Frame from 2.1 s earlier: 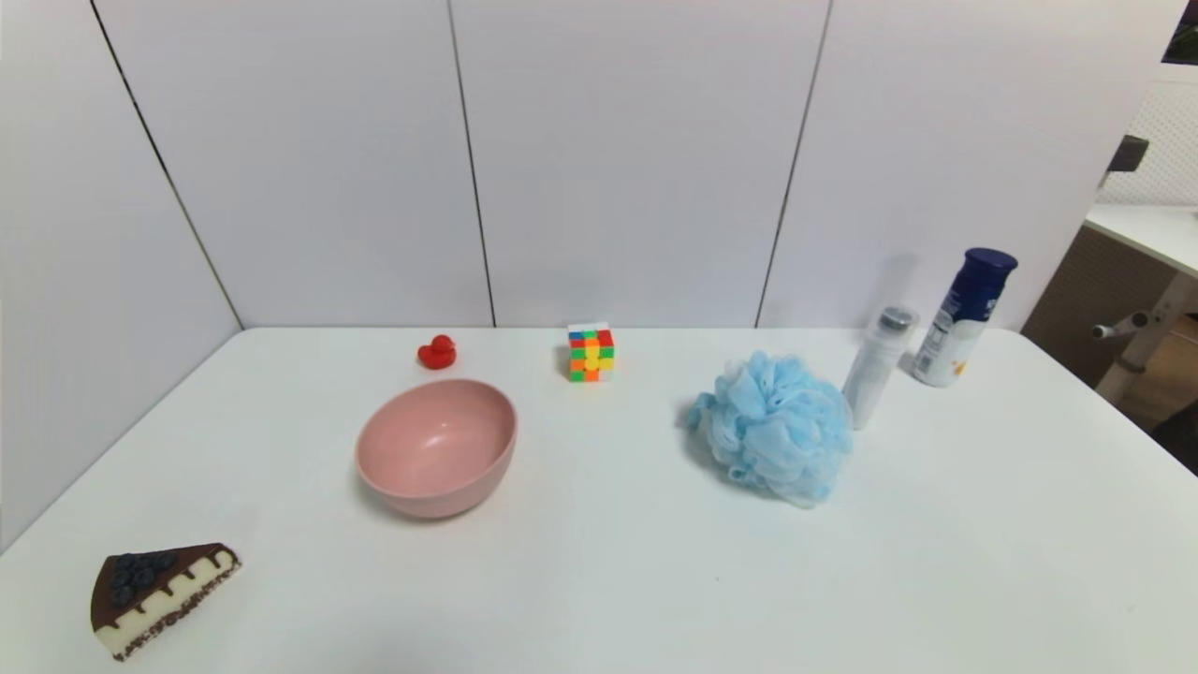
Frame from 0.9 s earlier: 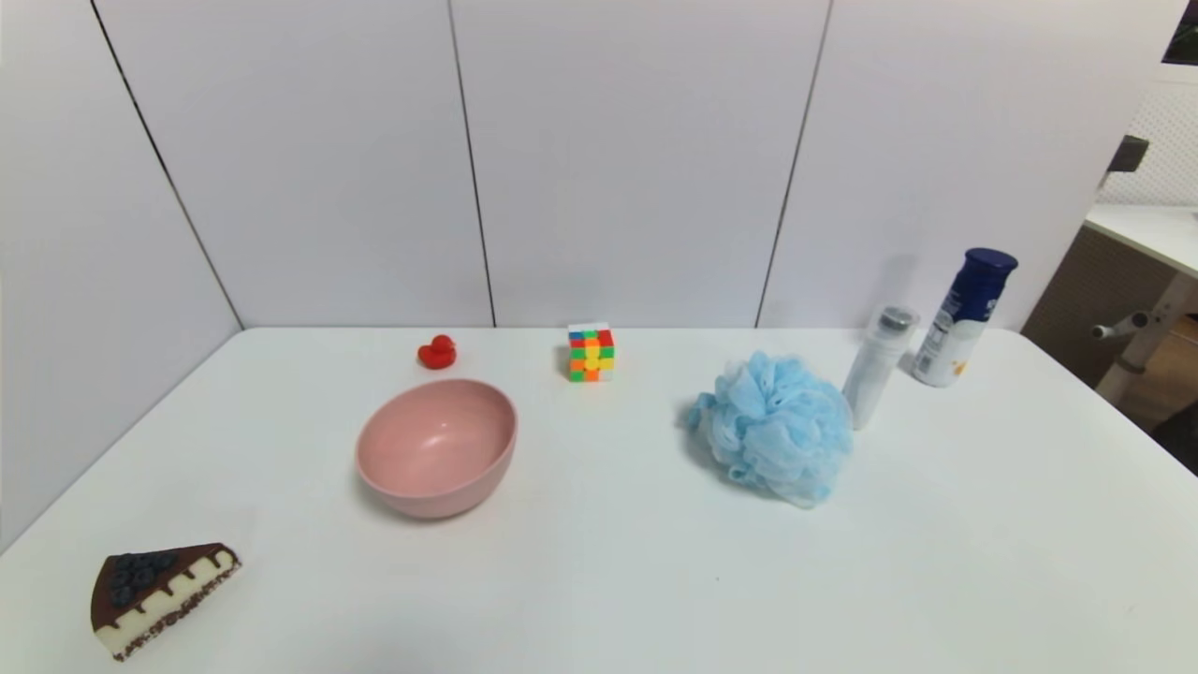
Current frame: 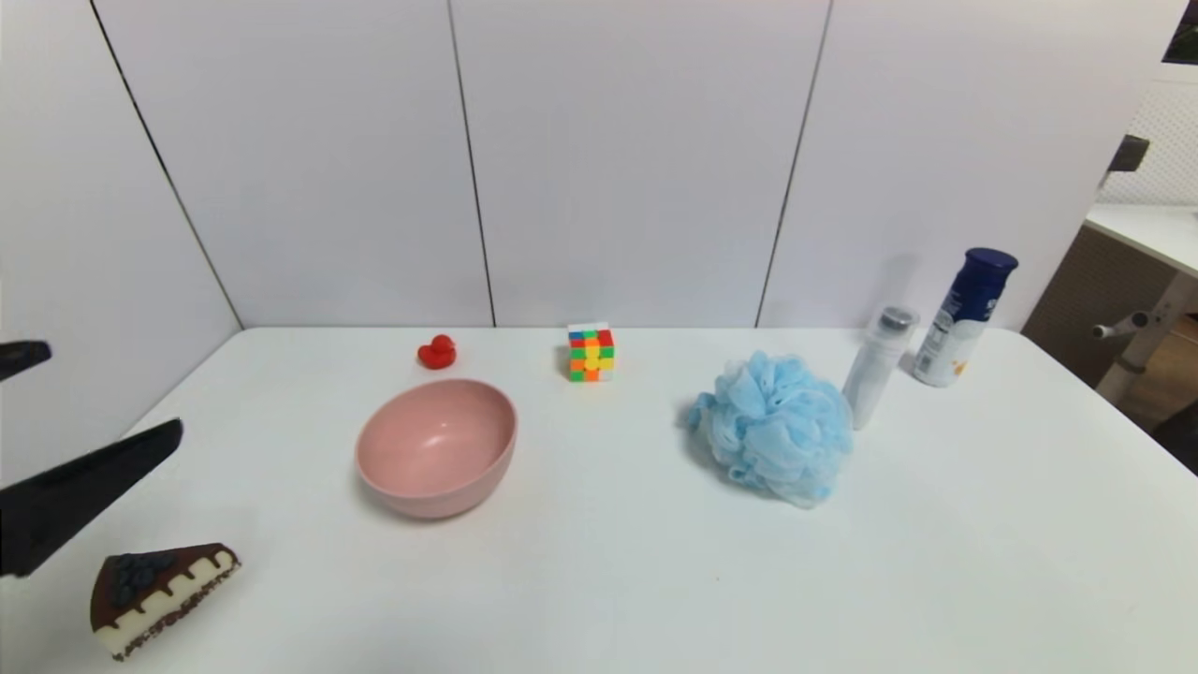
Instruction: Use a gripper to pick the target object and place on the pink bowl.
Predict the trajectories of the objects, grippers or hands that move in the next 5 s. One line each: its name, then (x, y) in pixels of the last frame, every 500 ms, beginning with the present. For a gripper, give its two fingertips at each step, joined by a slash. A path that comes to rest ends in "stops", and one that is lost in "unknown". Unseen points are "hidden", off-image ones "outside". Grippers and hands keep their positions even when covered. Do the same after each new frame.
blue bath pouf: (771, 429) (771, 429) (771, 429) (771, 429) (771, 429) (777, 432) (781, 438) (784, 443) (781, 416) (696, 327) (476, 319)
robot's left gripper: (19, 331)/(149, 406) (365, 187)/(467, 254) (599, 203)/(699, 261) (730, 246)/(827, 296) (760, 323)/(848, 379) (761, 357)/(844, 412) (756, 394)/(834, 449) (770, 404)/(820, 440) (790, 374)/(822, 395) (704, 258)/(729, 269) (450, 266)/(470, 273)

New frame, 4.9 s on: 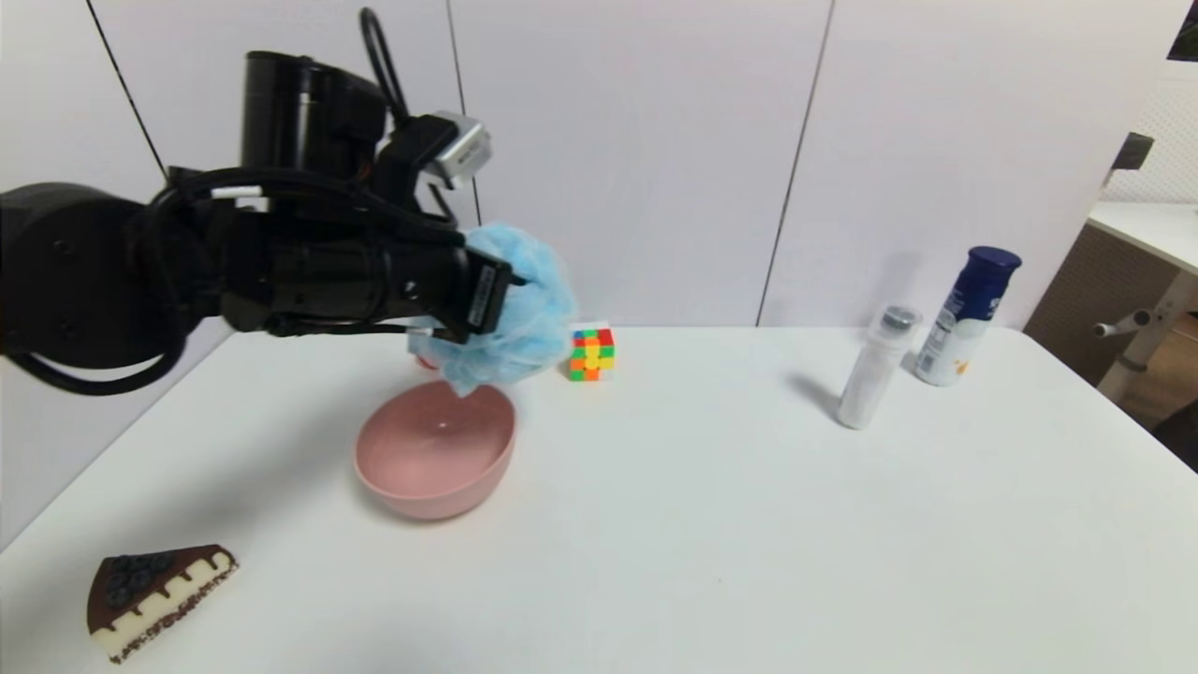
blue bath pouf: (496, 309) (422, 347) (427, 378) (438, 413) (432, 433) stops
robot's left gripper: (501, 257)/(521, 265) (413, 294)/(432, 300) (419, 319)/(449, 330) (407, 313)/(469, 336) (389, 279)/(466, 307) (160, 183)/(282, 203) outside/(112, 421) outside outside stops

